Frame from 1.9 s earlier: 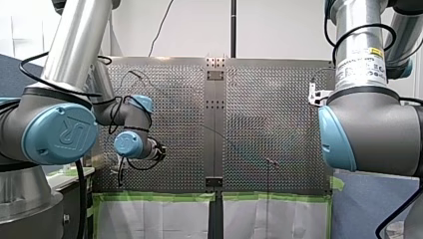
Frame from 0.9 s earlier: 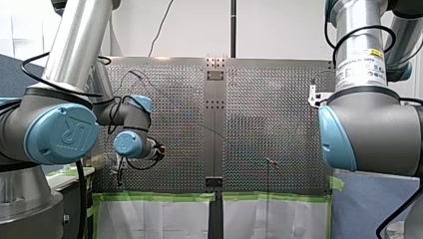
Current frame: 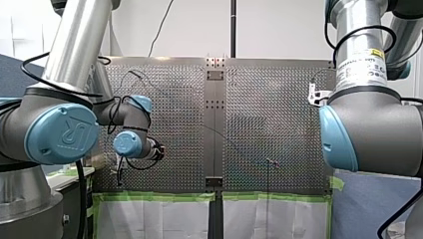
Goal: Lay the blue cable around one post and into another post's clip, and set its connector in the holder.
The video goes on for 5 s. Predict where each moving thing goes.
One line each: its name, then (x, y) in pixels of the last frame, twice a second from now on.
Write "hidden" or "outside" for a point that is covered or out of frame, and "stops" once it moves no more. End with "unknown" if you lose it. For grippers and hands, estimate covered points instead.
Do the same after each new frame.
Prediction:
robot's right gripper: (314, 101) (313, 101) (313, 101) (314, 101) (315, 101) (316, 101) (319, 101) (326, 102) (332, 102) (325, 91) (307, 104)

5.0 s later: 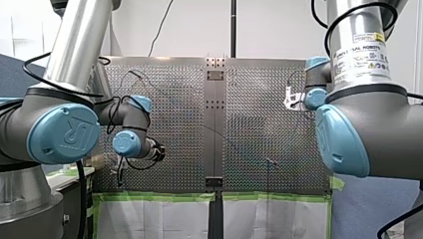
robot's left gripper: (162, 153) (163, 150) (167, 138) (165, 138) (163, 139) (158, 141) stops
robot's right gripper: (307, 104) (293, 112) (275, 120) (259, 124) (243, 128) (232, 134) (221, 143) stops

